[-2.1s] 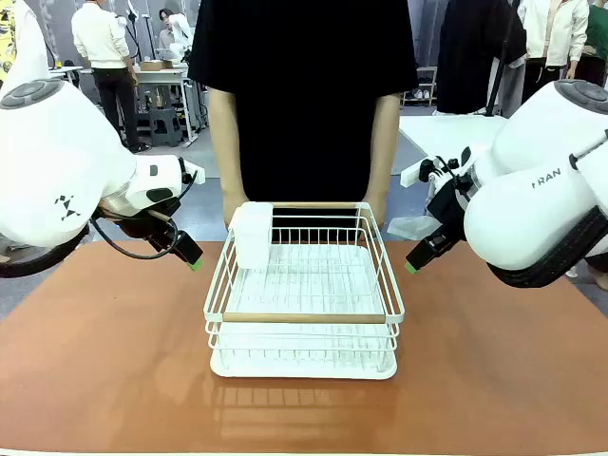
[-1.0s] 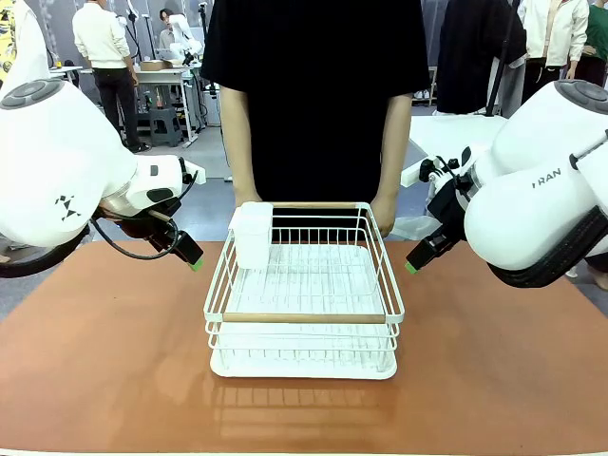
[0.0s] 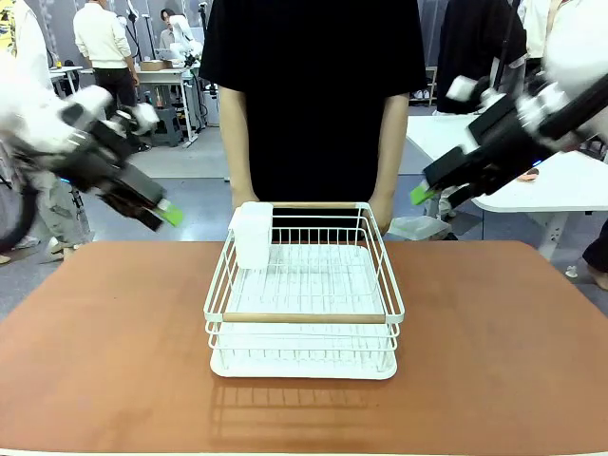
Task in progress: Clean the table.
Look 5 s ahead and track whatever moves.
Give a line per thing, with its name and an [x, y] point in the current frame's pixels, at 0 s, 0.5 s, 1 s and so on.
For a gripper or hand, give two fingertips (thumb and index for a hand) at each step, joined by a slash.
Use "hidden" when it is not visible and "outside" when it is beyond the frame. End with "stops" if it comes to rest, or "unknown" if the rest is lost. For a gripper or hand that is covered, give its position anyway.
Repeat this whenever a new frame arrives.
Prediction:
pink lint roller: [510, 173] [510, 173] [510, 173] [510, 173] [510, 173] [510, 173] [510, 173] [510, 173] [510, 173] [521, 164] [448, 152]
hand on the left: [257, 224]/[248, 235] [252, 224]/[244, 235] [250, 224]/[242, 234] [248, 224]/[240, 234] [247, 224]/[239, 234] [248, 224]/[240, 234] [256, 222]/[248, 233] [284, 235]/[276, 243] [322, 225]/[314, 235] [326, 219]/[319, 231] [341, 190]/[340, 202]
hand on the right: [370, 225]/[377, 236] [365, 224]/[373, 234] [363, 223]/[371, 233] [363, 223]/[370, 233] [362, 222]/[370, 233] [363, 222]/[371, 233] [370, 208]/[376, 219] [442, 143]/[453, 151] [493, 164]/[507, 169] [503, 159]/[515, 164] [442, 132]/[453, 146]
robot's left gripper: [186, 230]/[166, 231] [62, 218]/[63, 243] outside/[0, 251] outside stops
robot's right gripper: [447, 208]/[413, 204] [534, 195]/[513, 165] outside outside stops

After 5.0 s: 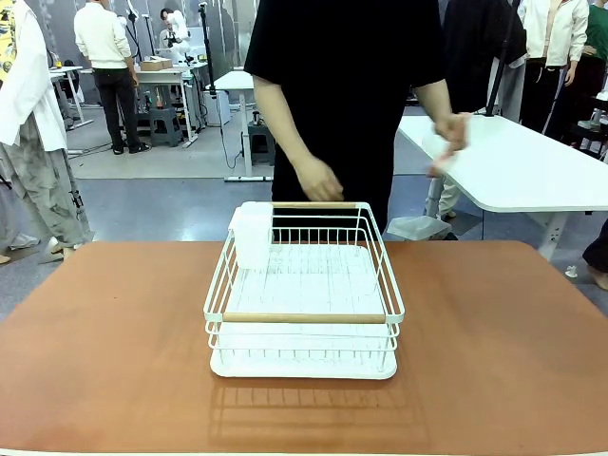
pink lint roller: [448, 152] [317, 139] [233, 138] [163, 145] [134, 156] [134, 165] [141, 165] [149, 164] [151, 160] [146, 161] [139, 164]
hand on the left: [341, 190]/[340, 202] [304, 132]/[306, 149] [229, 132]/[230, 146] [161, 138]/[161, 153] [133, 148]/[135, 164] [133, 157]/[137, 172] [140, 158]/[145, 173] [149, 156]/[153, 171] [152, 151]/[154, 167] [146, 154]/[150, 169] [140, 158]/[143, 172]
hand on the right: [442, 132]/[453, 146] [318, 127]/[315, 138] [300, 167]/[302, 180] [343, 205]/[348, 217] [365, 215]/[371, 228] [370, 222]/[378, 236] [374, 225]/[382, 239] [380, 226]/[386, 240] [392, 229]/[395, 240] [388, 230]/[391, 242] [373, 226]/[382, 240]
robot's left gripper: outside outside outside outside outside outside [24, 131]/[8, 186] [71, 123]/[52, 175] [68, 122]/[48, 174] [103, 113]/[74, 161] [113, 123]/[83, 169]

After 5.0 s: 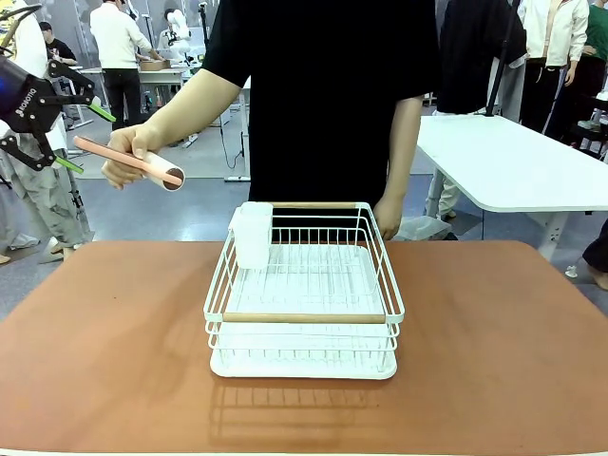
white wire dish rack: [304, 293] [304, 293] [304, 293] [304, 293] [304, 293] [304, 293] [304, 293] [304, 293] [304, 293] [304, 290] [304, 274]
hand on the left: [140, 158]/[143, 172] [137, 159]/[141, 173] [135, 161]/[139, 175] [139, 171]/[143, 185] [152, 195]/[155, 207] [177, 215]/[177, 227] [236, 222]/[229, 236] [243, 222]/[236, 233] [229, 229]/[226, 241] [228, 239]/[224, 256] [233, 225]/[223, 244]
hand on the right: [373, 226]/[382, 240] [372, 225]/[380, 239] [370, 224]/[378, 237] [369, 223]/[376, 236] [367, 222]/[375, 235] [363, 222]/[371, 235] [353, 226]/[359, 239] [357, 223]/[363, 236] [377, 228]/[382, 244] [381, 247]/[389, 263] [367, 235]/[382, 251]
robot's left gripper: [113, 123]/[83, 169] [118, 128]/[90, 172] [113, 148]/[106, 160] [110, 149]/[108, 153] stops

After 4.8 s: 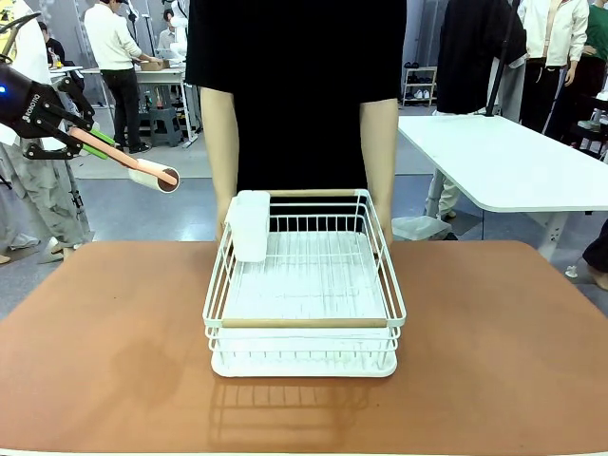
pink lint roller: [135, 164] [135, 164] [135, 164] [140, 182] [147, 202] [153, 213] [165, 236] [176, 255] [181, 261] [185, 269] [191, 278]
white wire dish rack: [304, 287] [304, 254] [324, 189] [317, 179] [321, 172] [314, 154] [296, 147] [283, 143] [289, 143] stops
hand on the left: [233, 237]/[224, 256] [234, 207]/[222, 227] [250, 172]/[238, 191] [254, 168]/[241, 187] [257, 160]/[245, 179] [252, 143]/[243, 159] [243, 139]/[234, 156] [238, 137]/[230, 153] [248, 137]/[239, 152] stops
hand on the right: [373, 247]/[385, 262] [356, 217]/[379, 235] [363, 173]/[383, 190] [367, 164]/[388, 184] [369, 156]/[388, 175] [359, 143]/[373, 161] [342, 138]/[355, 154] [331, 134]/[344, 150] [340, 135]/[354, 152] stops
robot's left gripper: [111, 145]/[106, 155] [111, 145]/[106, 155] [111, 145]/[106, 155] [117, 161]/[110, 171] [126, 188]/[120, 195] [129, 194]/[123, 201] [143, 220]/[137, 228] [161, 235]/[154, 240] [165, 241]/[159, 246] [167, 247]/[161, 253] [176, 260]/[170, 266]

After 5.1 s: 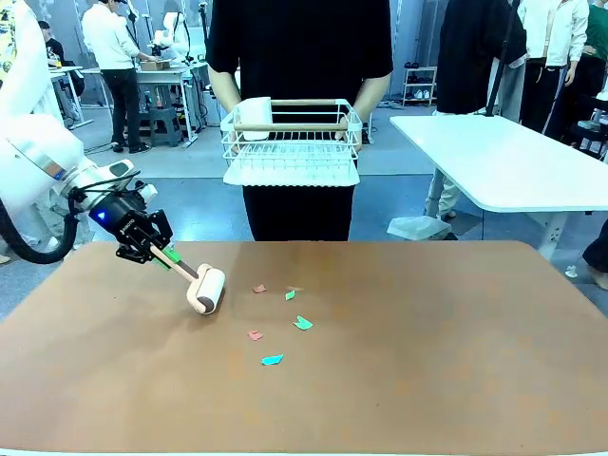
pink lint roller: [193, 280] [223, 280] [259, 281] [297, 282] [322, 266] [264, 255] [187, 278] [155, 305] [166, 308] [205, 313] [245, 319]
small red paper scrap: [260, 289] [260, 289] [286, 283] [319, 275] [340, 256] [290, 245] [217, 269] [186, 294] [187, 294] hidden hidden
robot's left gripper: [178, 262]/[172, 268] [205, 262]/[199, 268] [253, 269]/[247, 275] [293, 272]/[286, 279] [305, 247]/[299, 254] [251, 231]/[244, 238] [167, 254]/[160, 261] [129, 284]/[123, 292] [138, 292]/[132, 298] [167, 304]/[161, 310] [217, 309]/[211, 316]

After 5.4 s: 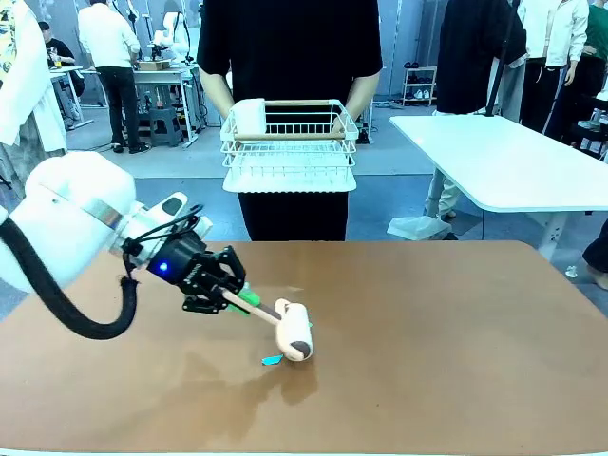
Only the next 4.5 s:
pink lint roller: [276, 323] [264, 324] [251, 324] [255, 325] [284, 325] [312, 326] [324, 289] [264, 264] [178, 259] [125, 258]
notched green paper scrap: [303, 323] [303, 323] [303, 323] [307, 321] [318, 316] [329, 311] [340, 275] [281, 253] [198, 248] [147, 247]
blue paper scrap: [273, 360] [273, 360] [273, 360] [284, 360] [313, 360] [341, 359] [356, 318] [290, 292] [205, 283] [154, 279]
robot's left gripper: [255, 305]/[248, 313] [271, 304]/[264, 310] [221, 295]/[215, 302] [230, 308]/[224, 314] [254, 307]/[247, 314] [295, 307]/[288, 313] [309, 275]/[301, 282] [260, 234]/[252, 242] [152, 235]/[145, 242] [100, 238]/[94, 245]

